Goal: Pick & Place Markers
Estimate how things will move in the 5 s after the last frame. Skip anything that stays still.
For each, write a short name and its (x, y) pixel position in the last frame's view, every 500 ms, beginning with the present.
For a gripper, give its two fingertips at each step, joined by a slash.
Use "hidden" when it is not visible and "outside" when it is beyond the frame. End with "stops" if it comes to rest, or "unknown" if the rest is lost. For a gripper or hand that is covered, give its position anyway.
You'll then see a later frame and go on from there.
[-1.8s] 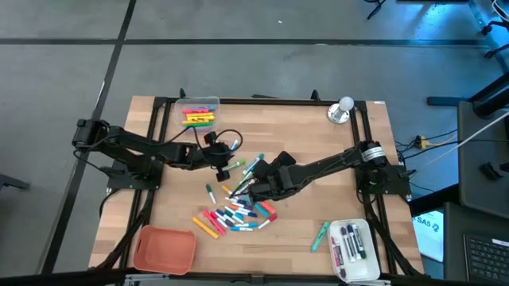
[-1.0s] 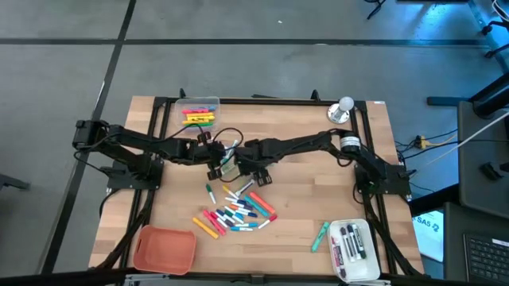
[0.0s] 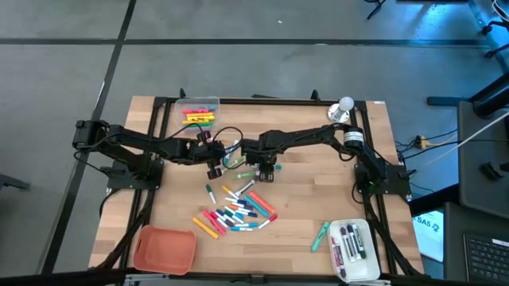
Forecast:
teal marker: (266, 166) (266, 168) (274, 175) hidden hidden hidden hidden hidden hidden hidden hidden
robot's right gripper: (267, 170)/(268, 165) (266, 168)/(267, 165) (271, 173)/(272, 170) (270, 192)/(271, 189) (269, 191)/(271, 188) (269, 187)/(270, 184) (269, 187)/(270, 184) (269, 190)/(271, 186) (269, 189)/(270, 186) (275, 201)/(278, 198) (298, 223)/(300, 220)

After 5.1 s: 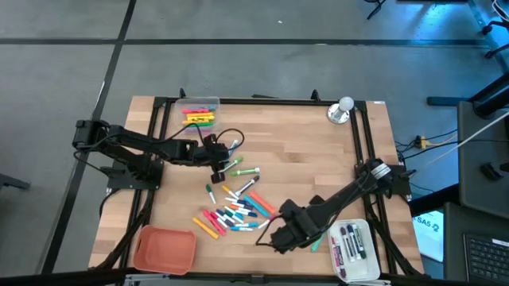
pink and white marker: hidden (216, 144) hidden hidden hidden hidden (216, 144) (216, 144) (216, 144) (216, 144) (228, 133)
robot's left gripper: (229, 157)/(230, 162) (234, 158)/(235, 164) (233, 165)/(233, 171) (228, 157)/(230, 162) (231, 148)/(234, 153) (236, 158)/(237, 165) (220, 140)/(221, 147) (221, 142)/(221, 149) (220, 144)/(220, 150) (222, 145)/(223, 147) (236, 134)/(237, 136)
robot's right gripper: (303, 223)/(305, 221) (334, 248)/(338, 247) (354, 242)/(362, 240) (314, 233)/(325, 225) (296, 233)/(306, 224) (292, 204)/(301, 194) (270, 187)/(276, 178) (256, 185)/(258, 180) (251, 186)/(253, 181) (252, 185)/(253, 182) (259, 168)/(260, 167)

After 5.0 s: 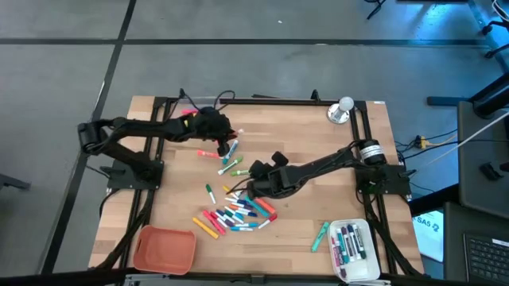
pink and white marker: (228, 133) (229, 144) (228, 147) (228, 150) (231, 153) hidden hidden hidden (352, 266) stops
robot's left gripper: (236, 134)/(237, 136) (243, 143)/(243, 146) (235, 148)/(235, 151) (236, 149)/(236, 152) (236, 149)/(236, 153) (235, 146)/(236, 152) (232, 143)/(234, 149) (233, 141)/(237, 147) (231, 145)/(234, 151) (227, 146)/(231, 151) (229, 151)/(232, 155)
robot's right gripper: (259, 168)/(260, 167) (252, 156)/(252, 155) (257, 151)/(259, 148) (230, 148)/(237, 140) (229, 147)/(231, 145) (262, 156)/(265, 153) (313, 199)/(317, 197) (341, 239)/(350, 236) (325, 227)/(337, 222) (302, 196)/(310, 188) (300, 192)/(308, 184)

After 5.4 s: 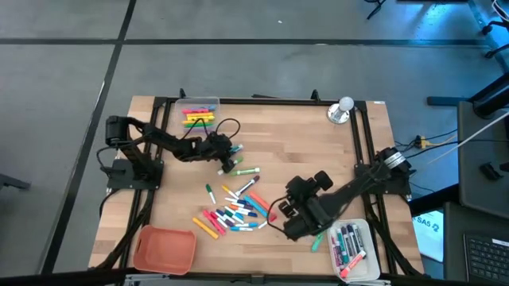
teal and white marker: (230, 152) (241, 160) (247, 166) (246, 168) (253, 171) hidden hidden hidden hidden hidden hidden
robot's left gripper: (234, 151)/(235, 153) (246, 157)/(246, 160) (252, 167)/(252, 170) (251, 168)/(250, 171) (251, 169)/(250, 172) (251, 170)/(250, 173) (250, 170)/(250, 176) (236, 161)/(237, 169) (220, 151)/(222, 158) (208, 149)/(211, 155) (207, 149)/(210, 155)
robot's right gripper: (293, 185)/(302, 179) (272, 181)/(278, 176) (252, 170)/(256, 163) (244, 167)/(248, 162) (242, 167)/(248, 160) (245, 161)/(248, 158) (246, 161)/(248, 159) (284, 180)/(287, 177) (312, 201)/(314, 199) (336, 231)/(339, 229) (343, 240)/(355, 235)

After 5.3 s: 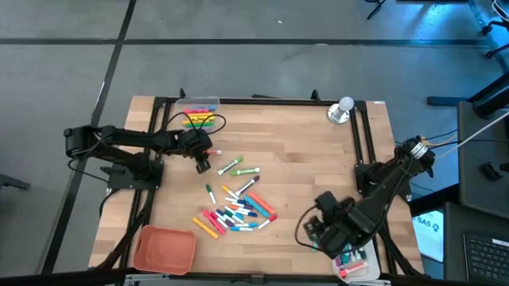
pink and white marker: (208, 152) (213, 153) (228, 151) (234, 130) (237, 119) (239, 131) (239, 132) (239, 134) (240, 134) (241, 134) (249, 134)
robot's left gripper: (208, 151)/(210, 156) (210, 153)/(211, 155) (232, 156)/(232, 158) (236, 129)/(237, 130) (240, 119)/(241, 120) (243, 131)/(243, 133) (243, 132)/(243, 134) (243, 135)/(243, 137) (243, 134)/(243, 136) (243, 134)/(243, 136) (243, 136)/(243, 140)
robot's right gripper: (314, 220)/(327, 212) (298, 173)/(310, 164) (257, 148)/(266, 143) (249, 122)/(257, 118) (250, 120)/(254, 116) (244, 123)/(246, 118) (240, 124)/(241, 123) stops

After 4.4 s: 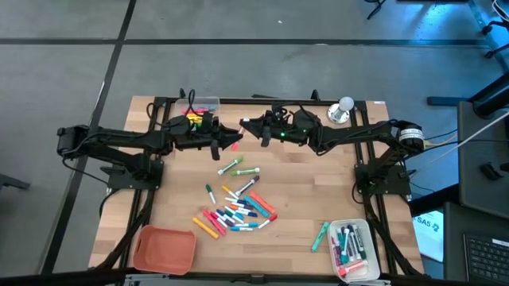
pink and white marker: (240, 134) (242, 134) (277, 135) (321, 179) (353, 239) (341, 251) stops
green-capped white marker: (230, 165) (230, 165) (230, 165) (230, 165) (230, 165) (230, 165) (230, 165) (229, 165) (229, 164) (236, 155) (237, 143)
robot's left gripper: (243, 134)/(243, 136) (243, 134)/(243, 138) (234, 150)/(237, 154) (231, 142)/(234, 148) (230, 156)/(234, 161) (230, 166)/(232, 172) (230, 166)/(232, 172) (228, 165)/(230, 171) (229, 167)/(230, 169) (239, 150)/(240, 151) (241, 138)/(242, 139)
robot's right gripper: (240, 120)/(241, 118) (242, 119)/(243, 118) (268, 128)/(270, 124) (312, 169)/(315, 166) (335, 226)/(339, 223) (337, 238)/(344, 234) (302, 199)/(309, 195) (292, 181)/(299, 176) (281, 172)/(287, 168) (253, 144)/(257, 143) (246, 132)/(250, 132)

